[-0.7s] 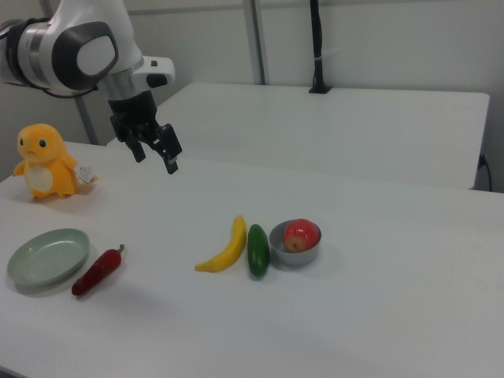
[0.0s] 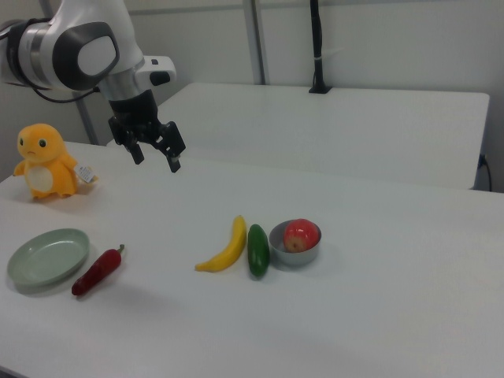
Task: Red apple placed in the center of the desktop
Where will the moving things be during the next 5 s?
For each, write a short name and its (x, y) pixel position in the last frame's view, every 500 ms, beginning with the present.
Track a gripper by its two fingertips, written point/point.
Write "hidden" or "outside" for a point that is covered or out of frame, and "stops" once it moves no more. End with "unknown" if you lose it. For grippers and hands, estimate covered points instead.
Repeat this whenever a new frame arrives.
red apple: (302, 236) (302, 236) (302, 236) (302, 236) (302, 236) (302, 236) (303, 236) (304, 236) (278, 215) (244, 195) (181, 220)
black robot gripper: (139, 162)/(175, 170) (180, 171)/(215, 180) (221, 181)/(255, 190) (248, 200)/(282, 209) (271, 221)/(305, 229) (281, 227)/(314, 234) (284, 228)/(314, 235) (286, 229)/(313, 235) (262, 208)/(288, 214) (229, 188)/(254, 194) (166, 213)/(193, 218)

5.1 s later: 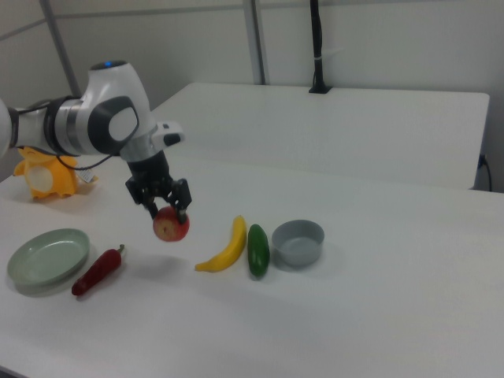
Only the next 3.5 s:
red apple: (171, 224) (164, 244) (157, 263) stops
black robot gripper: (155, 217)/(183, 222) (150, 231)/(180, 235) (144, 245)/(178, 248) (149, 226)/(184, 232) (162, 188)/(196, 200) (172, 152)/(205, 169) (161, 156)/(194, 171) (149, 160)/(182, 173)

